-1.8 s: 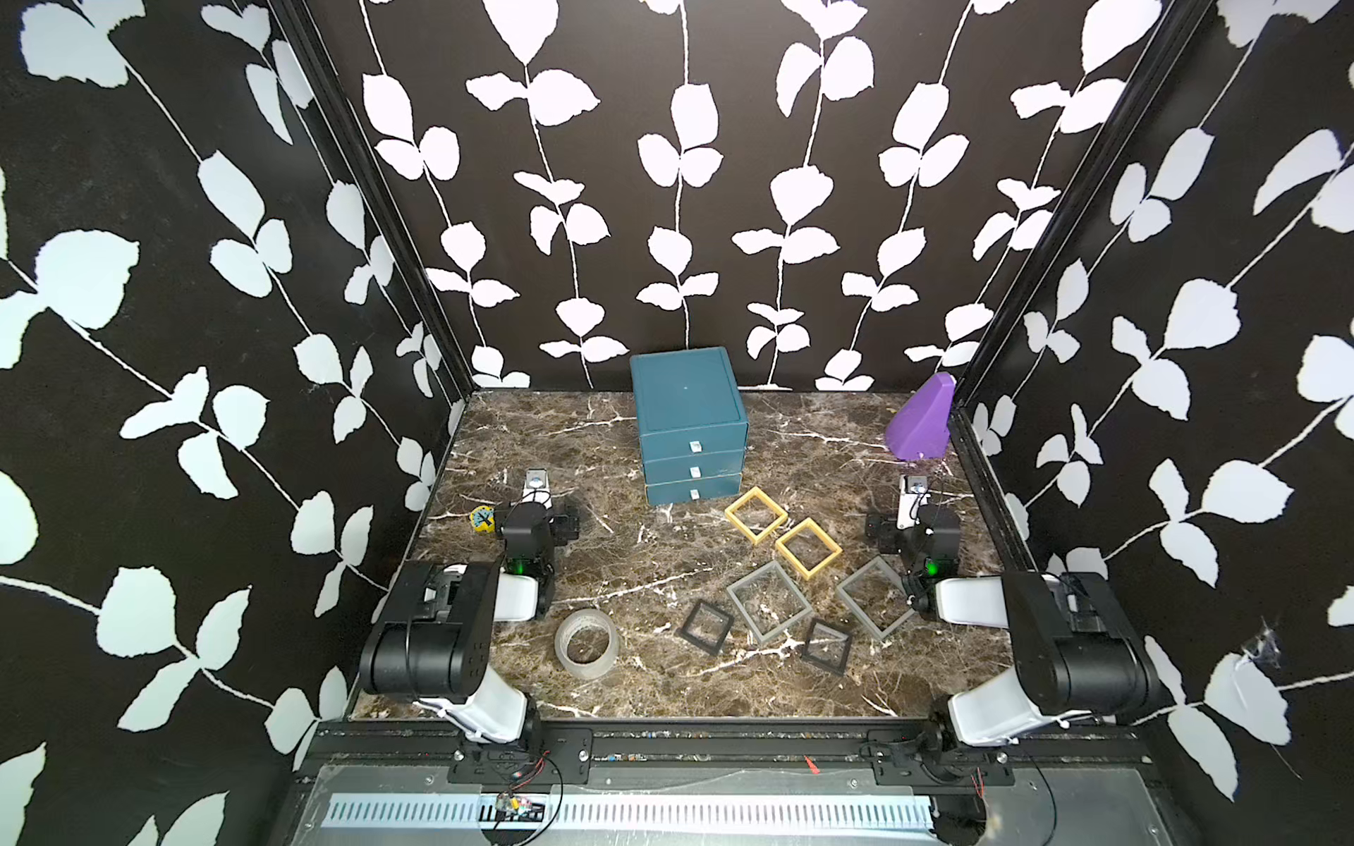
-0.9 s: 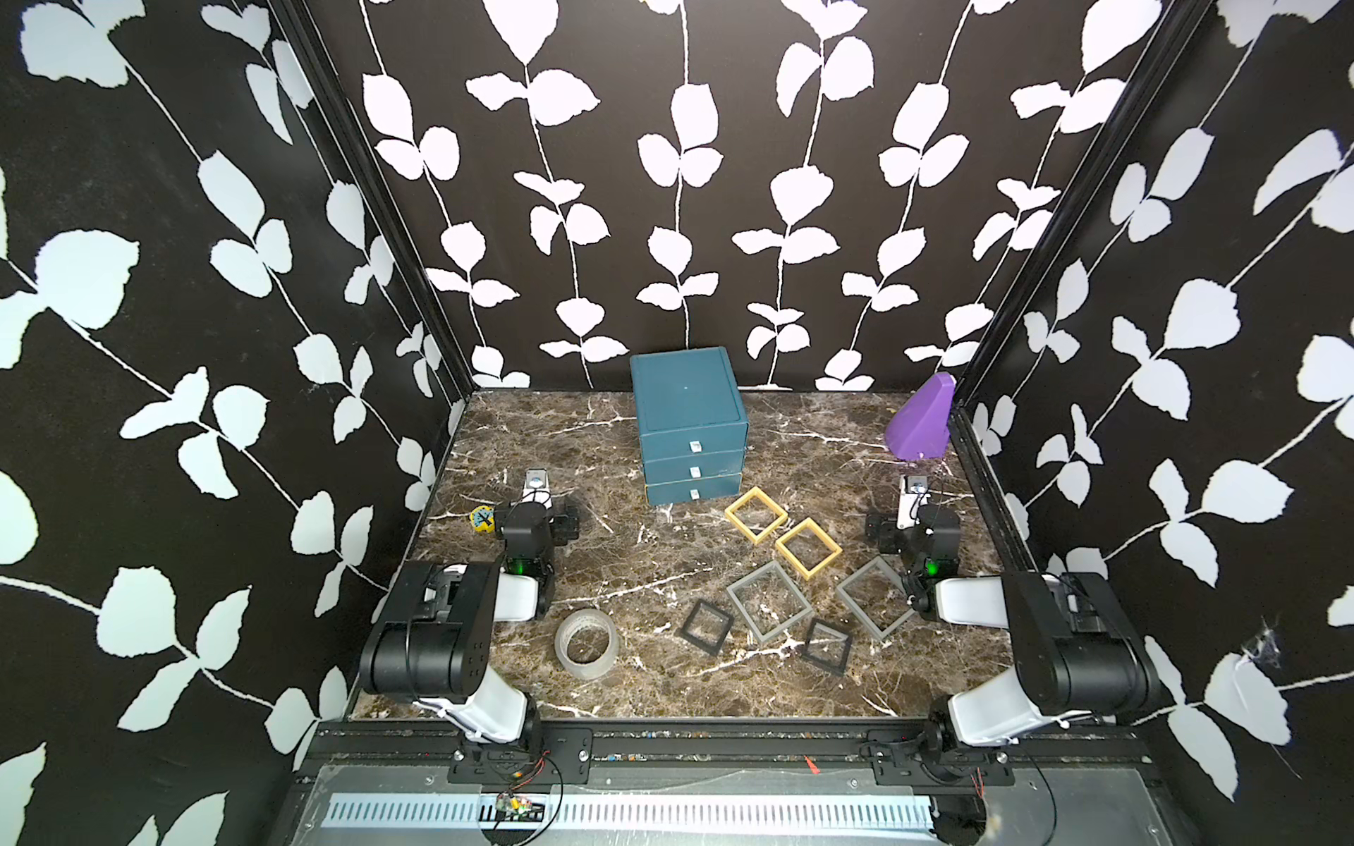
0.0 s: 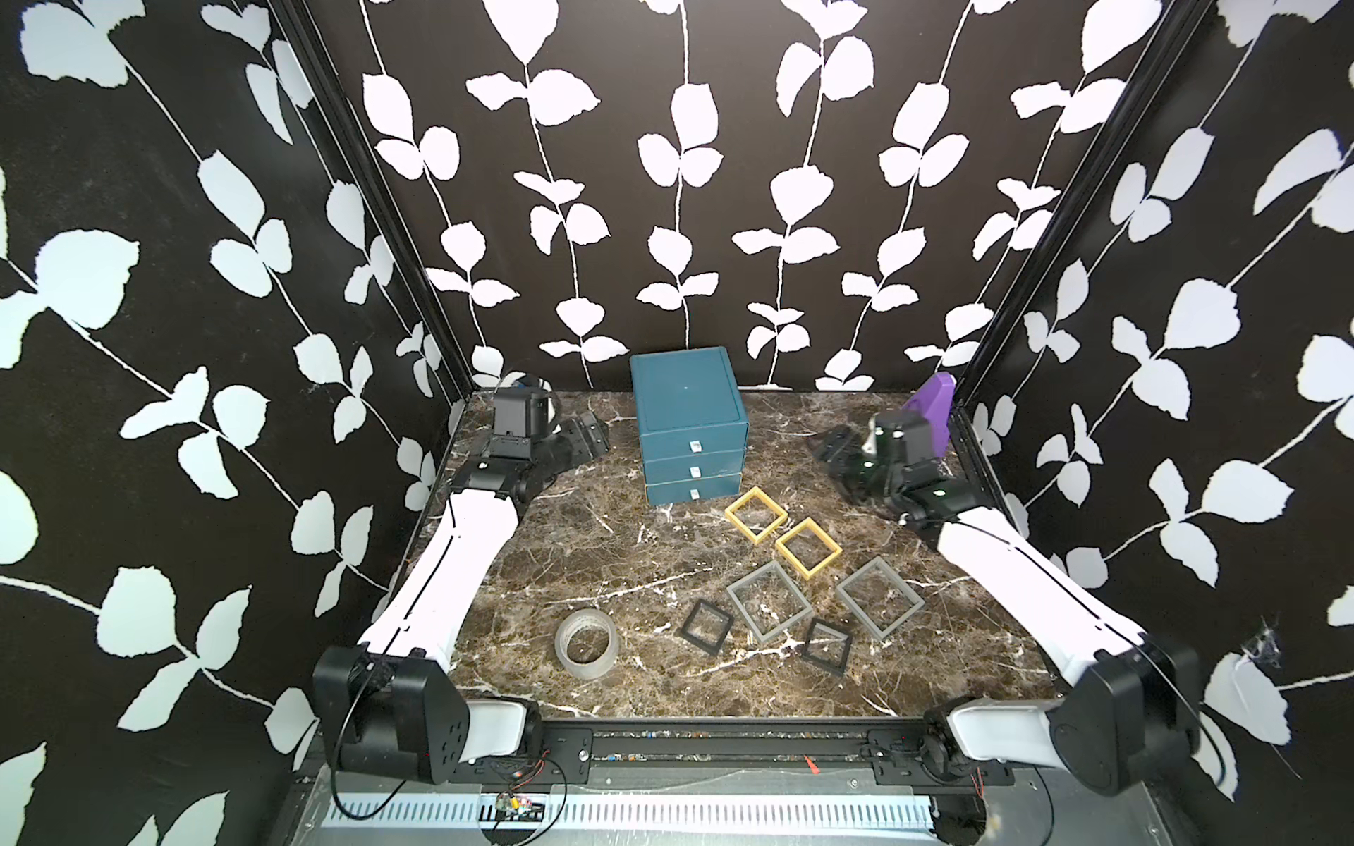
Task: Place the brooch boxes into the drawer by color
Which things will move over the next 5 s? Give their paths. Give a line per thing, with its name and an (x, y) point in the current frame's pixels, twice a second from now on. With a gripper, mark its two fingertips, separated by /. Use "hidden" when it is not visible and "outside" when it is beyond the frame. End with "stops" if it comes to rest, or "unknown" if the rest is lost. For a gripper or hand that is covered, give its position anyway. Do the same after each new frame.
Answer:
teal drawer with white tab: (690, 410) (690, 410) (688, 406) (688, 404) (688, 404) (688, 404) (693, 428) (699, 452) (702, 461) stops
robot's left gripper: (560, 447)/(603, 427) (604, 439)/(640, 426) (626, 431)/(653, 422) (632, 431)/(655, 424) (635, 431)/(656, 425) (636, 433)/(657, 426) (637, 430)/(658, 424) (637, 428)/(658, 422) (638, 428)/(658, 422) (631, 427)/(658, 418) (601, 412)/(633, 403)
robot's right gripper: (806, 440)/(825, 468) (712, 442)/(721, 467) (701, 435)/(706, 455) (698, 425)/(701, 444) (695, 428)/(698, 445) (691, 440)/(691, 441) (697, 473)/(698, 474) (709, 509)/(709, 510) (715, 510)/(719, 520) (727, 486)/(741, 517) (816, 422)/(847, 451)

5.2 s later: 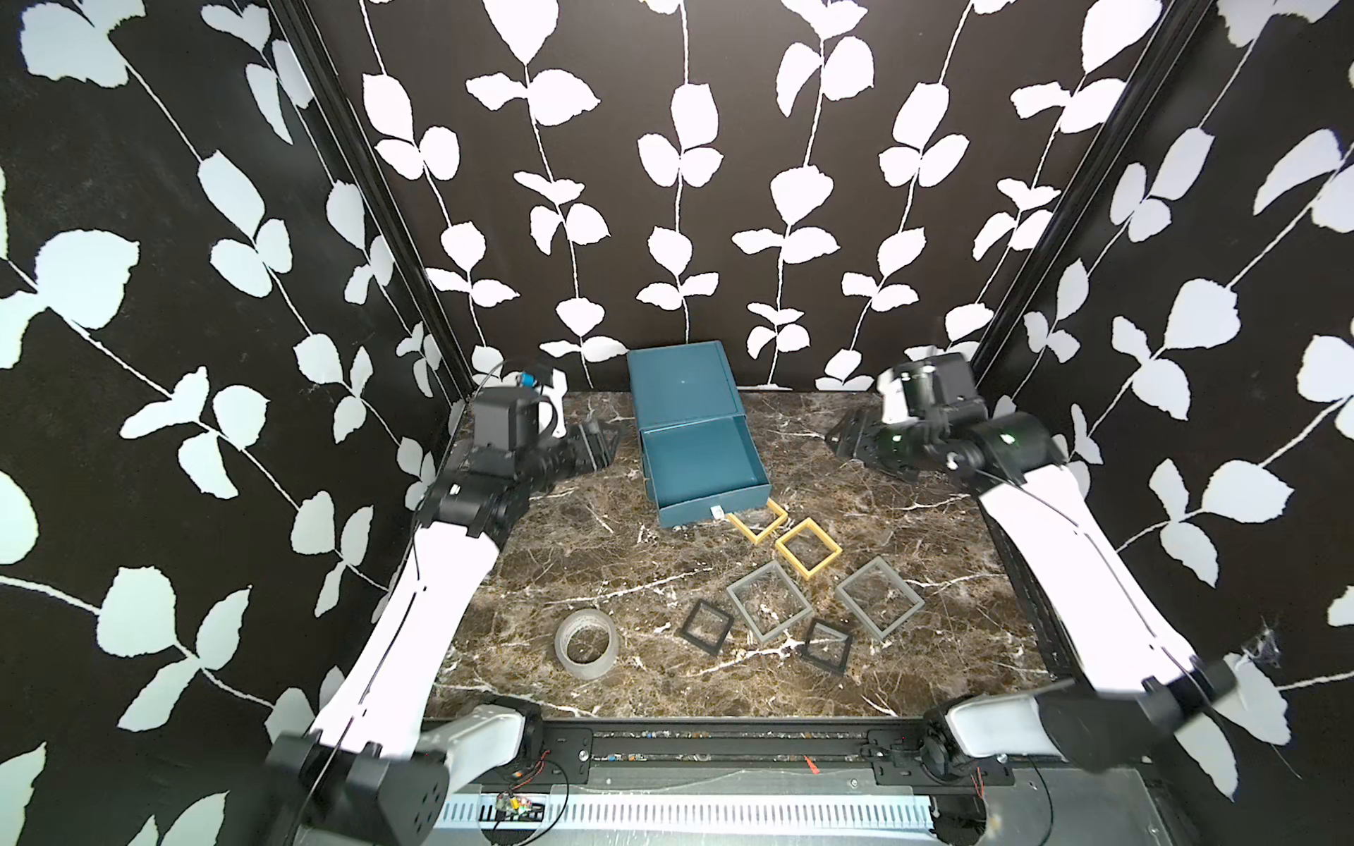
yellow square brooch box: (755, 514) (755, 514) (755, 514) (755, 514) (755, 514) (756, 513) (757, 510) (766, 496) (747, 463) (728, 439) (707, 457)
robot's left gripper: (588, 440)/(619, 431) (583, 544)/(611, 538) (610, 566)/(633, 563) (623, 582)/(647, 583) (612, 578)/(639, 578) (614, 571)/(641, 570) (616, 570)/(643, 569) (625, 544)/(652, 544) (630, 481)/(659, 481) (606, 453)/(633, 447) (606, 451)/(633, 444)
robot's right gripper: (825, 439)/(860, 454) (791, 497)/(815, 497) (778, 514)/(798, 512) (769, 501)/(788, 499) (767, 502)/(783, 500) (768, 506)/(779, 505) (771, 508)/(774, 507) (832, 490)/(834, 489) (838, 435)/(841, 435) (743, 448)/(746, 447) (727, 462)/(730, 461)

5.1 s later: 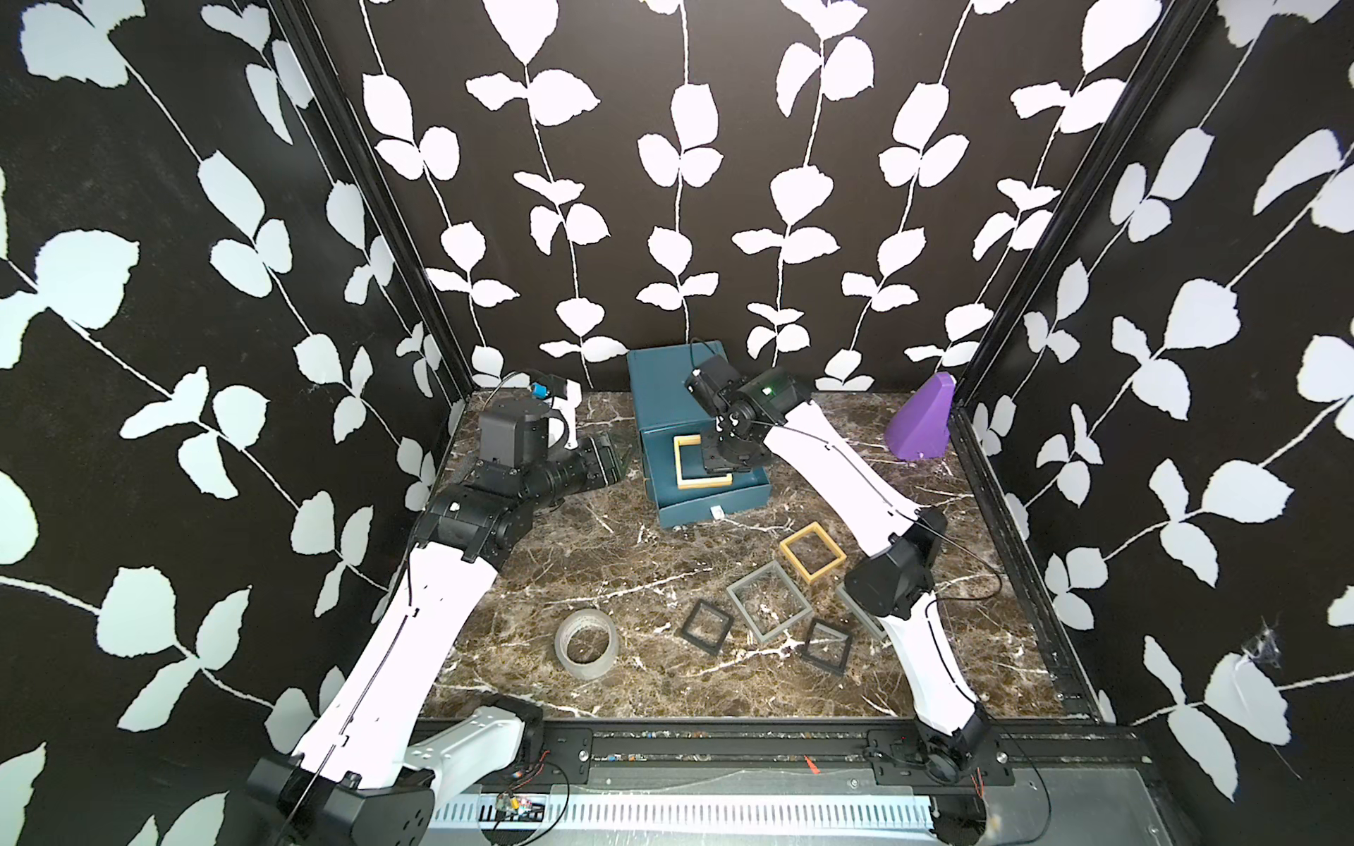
yellow square brooch box: (812, 552) (812, 552) (812, 552) (812, 552) (812, 552) (812, 552) (810, 545) (819, 494) (795, 436) (718, 442) (704, 460)
robot's left gripper: (606, 451)/(633, 444) (608, 452)/(635, 444) (621, 450)/(648, 446) (693, 475)/(721, 480) (717, 491)/(747, 498) (718, 484)/(751, 489) (721, 478)/(754, 483) (715, 475)/(748, 480) (642, 441)/(675, 439) (619, 449)/(651, 445) (621, 455)/(653, 451)
robot's right gripper: (725, 464)/(728, 464) (720, 472)/(728, 471) (728, 438)/(748, 438) (850, 489)/(871, 496) (831, 546)/(851, 548) (827, 542)/(842, 542) (828, 542)/(834, 541) (851, 522)/(853, 522) (820, 433)/(823, 433) (734, 451)/(736, 451) (726, 462)/(729, 462)

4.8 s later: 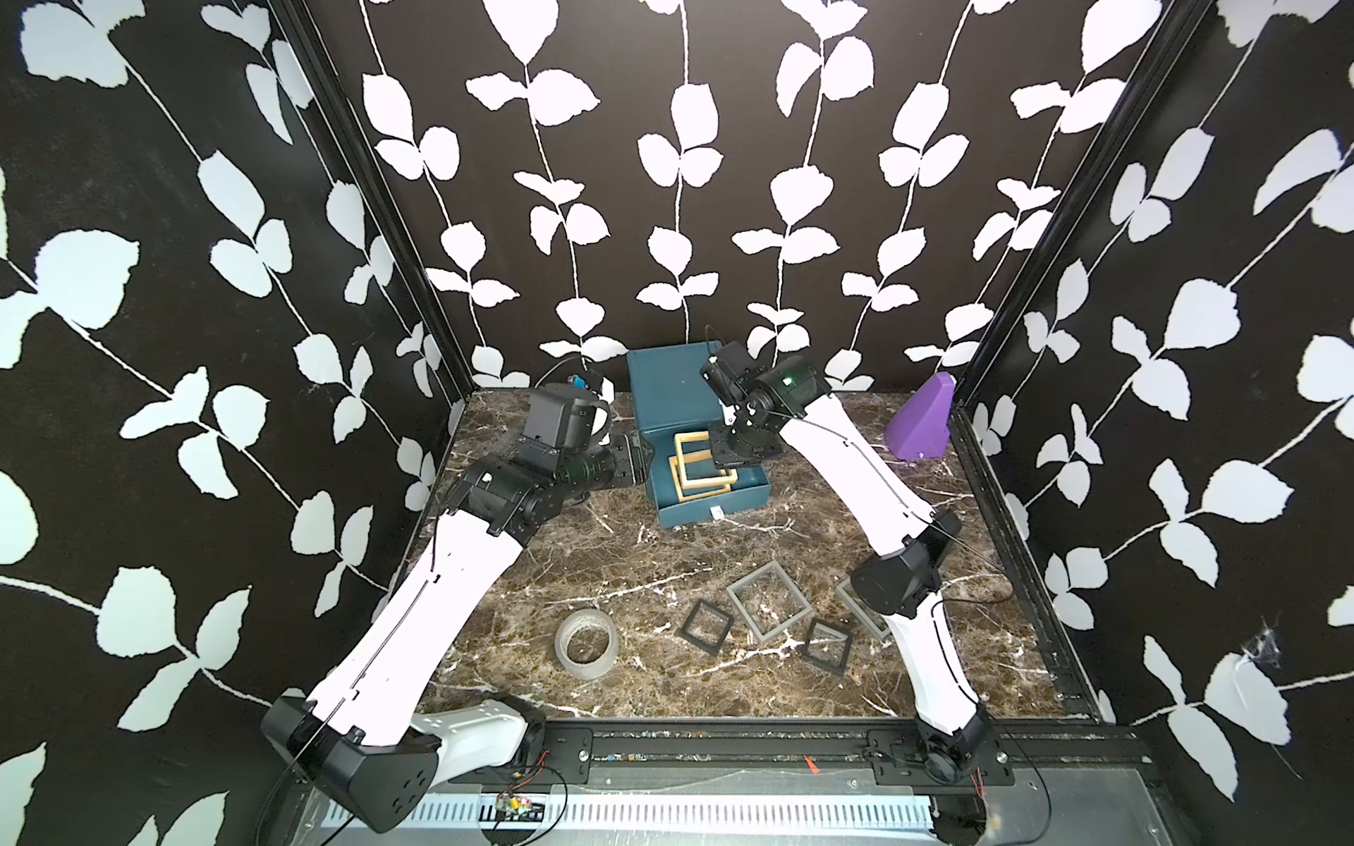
teal drawer with white tab: (704, 465) (704, 465) (704, 465) (704, 465) (704, 465) (704, 465) (702, 462) (700, 456) (697, 444) (693, 428) (689, 410)
yellow square brooch box: (700, 474) (700, 474) (700, 474) (700, 474) (700, 474) (700, 474) (698, 471) (695, 465) (692, 450) (689, 434) (685, 415)
yellow square brooch box: (707, 459) (700, 463) (700, 465) (700, 467) (698, 467) (698, 467) (696, 464) (693, 458) (690, 444) (689, 429) (683, 410)
robot's left gripper: (620, 454)/(652, 450) (621, 457)/(653, 453) (621, 457)/(653, 453) (619, 457)/(653, 452) (609, 448)/(646, 437) (617, 431)/(647, 418) (626, 419)/(651, 410) (633, 423)/(654, 415) stops
robot's right gripper: (729, 462)/(732, 461) (724, 465)/(726, 465) (720, 468)/(727, 467) (715, 453)/(736, 452) (751, 479)/(768, 490) (738, 506)/(747, 523) (719, 503)/(726, 521) (710, 498)/(714, 510) (712, 482)/(712, 483) (707, 469)/(707, 469) (699, 446)/(700, 447)

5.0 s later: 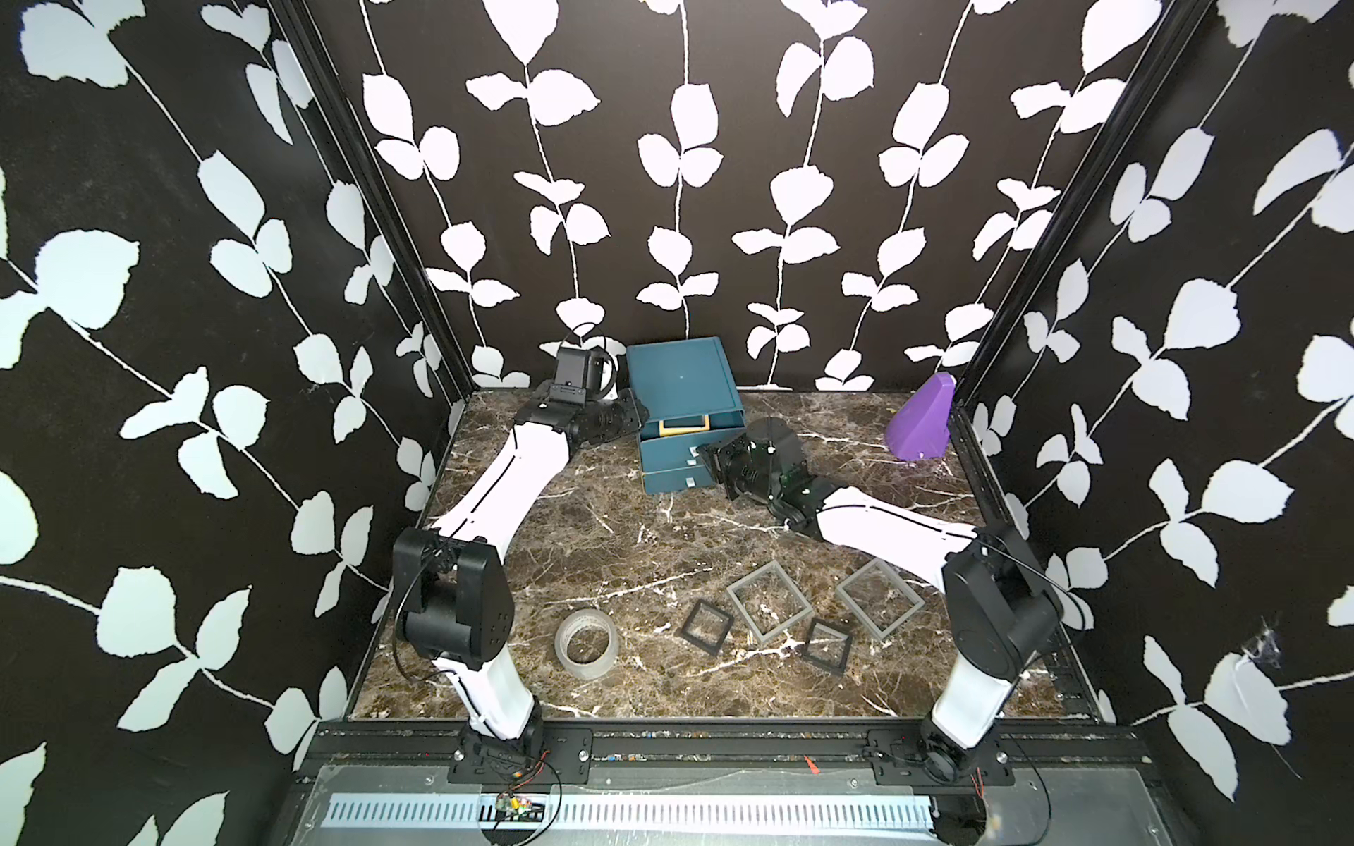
teal drawer with white tab: (685, 427) (685, 427) (685, 427) (685, 427) (685, 427) (685, 427) (688, 431) (698, 459) (702, 478) (706, 487) (707, 491)
robot's right gripper: (700, 448)/(700, 449) (696, 433)/(696, 434) (696, 426)/(698, 436) (704, 446)/(708, 466) (687, 457)/(692, 475) (691, 451)/(693, 463) (693, 457)/(693, 458) (709, 492)/(709, 493) (716, 513)/(717, 513) (721, 529)/(723, 532) (727, 514)/(737, 537)

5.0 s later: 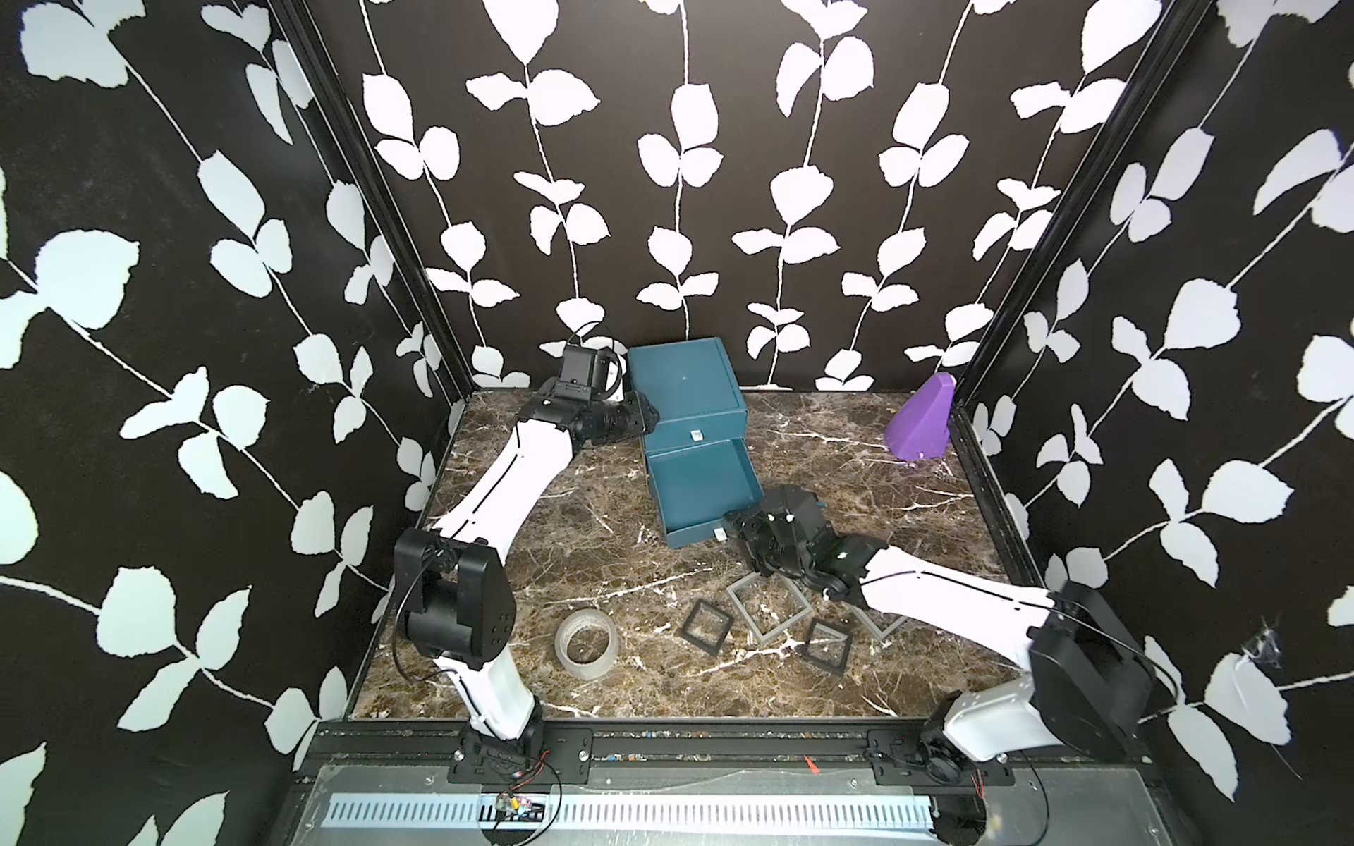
robot's left gripper: (638, 422)/(659, 416) (620, 423)/(647, 416) (629, 508)/(654, 505) (630, 558)/(654, 556) (621, 555)/(646, 552) (620, 564)/(644, 561) (634, 585)/(658, 584) (638, 591)/(660, 590) (642, 590)/(664, 590) stops
robot's right gripper: (727, 514)/(737, 537) (795, 475)/(822, 506) (815, 526)/(847, 532) (815, 585)/(842, 586) (819, 592)/(843, 592) (810, 592)/(831, 590) (797, 598)/(816, 594) (790, 591)/(806, 587) stops

